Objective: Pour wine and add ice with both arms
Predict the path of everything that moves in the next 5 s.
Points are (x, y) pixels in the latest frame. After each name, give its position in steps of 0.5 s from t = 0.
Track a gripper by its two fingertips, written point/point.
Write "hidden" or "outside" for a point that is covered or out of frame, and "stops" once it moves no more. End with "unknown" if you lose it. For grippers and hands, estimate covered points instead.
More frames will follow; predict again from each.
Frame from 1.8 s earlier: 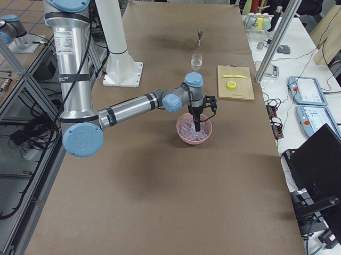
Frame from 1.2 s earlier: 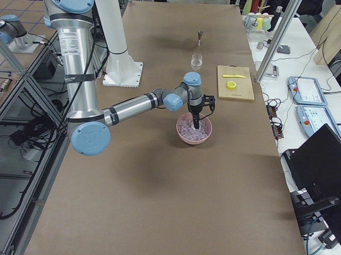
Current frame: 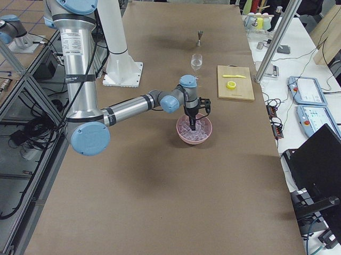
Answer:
clear ice cube: (193, 131) (195, 119) (196, 99) (196, 79) (196, 59) (195, 57) (195, 57) (195, 59) (196, 62) stops
robot's right gripper: (194, 126)/(194, 131) (195, 118)/(195, 121) (202, 83)/(203, 86) (199, 61)/(199, 64) (197, 54)/(197, 57) (196, 54)/(196, 56) (195, 54)/(195, 57) (196, 53)/(196, 57) (197, 48)/(196, 57) (202, 52)/(202, 63) (211, 75)/(214, 86)

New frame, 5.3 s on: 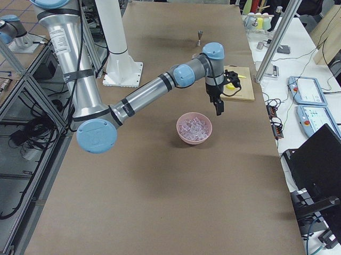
robot's right gripper: (213, 103)/(219, 115) (196, 150)/(201, 167) (181, 173)/(182, 191) (183, 169)/(185, 188) (183, 168)/(186, 186) (182, 167)/(184, 185) (181, 167)/(182, 186) (181, 166)/(183, 185) (182, 165)/(183, 183) (183, 162)/(185, 181) (182, 160)/(184, 178)

